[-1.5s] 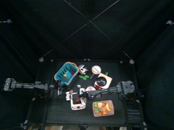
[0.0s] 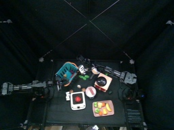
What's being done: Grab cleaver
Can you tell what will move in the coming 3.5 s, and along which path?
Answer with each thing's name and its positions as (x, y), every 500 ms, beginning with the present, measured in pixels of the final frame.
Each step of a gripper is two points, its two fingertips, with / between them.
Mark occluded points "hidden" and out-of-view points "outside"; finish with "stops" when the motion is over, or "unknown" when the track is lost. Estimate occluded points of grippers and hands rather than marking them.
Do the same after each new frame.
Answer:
robot's right gripper: (76, 72)/(79, 69) (77, 71)/(81, 67) (77, 73)/(81, 68) (78, 72)/(83, 68) (78, 73)/(83, 69) (79, 73)/(83, 69) (80, 71)/(82, 69) (80, 71)/(83, 69)

